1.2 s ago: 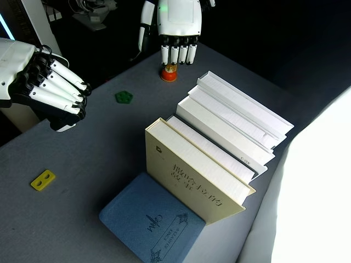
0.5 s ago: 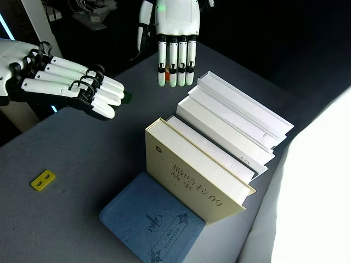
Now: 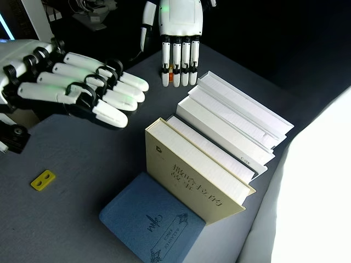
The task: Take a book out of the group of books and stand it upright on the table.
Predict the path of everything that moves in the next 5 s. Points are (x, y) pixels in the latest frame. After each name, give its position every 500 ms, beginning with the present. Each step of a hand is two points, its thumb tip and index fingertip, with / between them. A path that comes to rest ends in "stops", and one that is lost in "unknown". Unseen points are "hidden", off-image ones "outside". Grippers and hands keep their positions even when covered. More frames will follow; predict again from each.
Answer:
black hardcover book: (201, 160) (201, 160) (201, 160) (201, 160) (201, 160) (201, 160) (201, 160) (196, 156) (180, 146) (163, 140) (159, 145)
beige hardcover book: (194, 174) (194, 174) (194, 174) (194, 174) (194, 174) (194, 174) (194, 174) (193, 174) (192, 174) (190, 175) (187, 176)
left robot hand: (89, 81)/(147, 87) (129, 94)/(173, 105) (149, 89)/(197, 101) (147, 98)/(191, 113) (144, 101)/(189, 117) (136, 96)/(180, 110) (141, 96)/(187, 109) (132, 97)/(176, 113) (109, 87)/(149, 100) (90, 86)/(127, 98) (86, 101)/(121, 114)

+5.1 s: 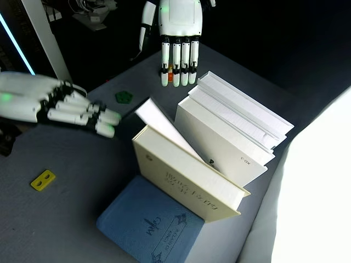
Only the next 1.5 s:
black hardcover book: (158, 146) (158, 150) (158, 153) (157, 155)
left robot hand: (85, 104)/(120, 117) (74, 110)/(106, 129) (62, 116)/(93, 140) (55, 119)/(84, 147)

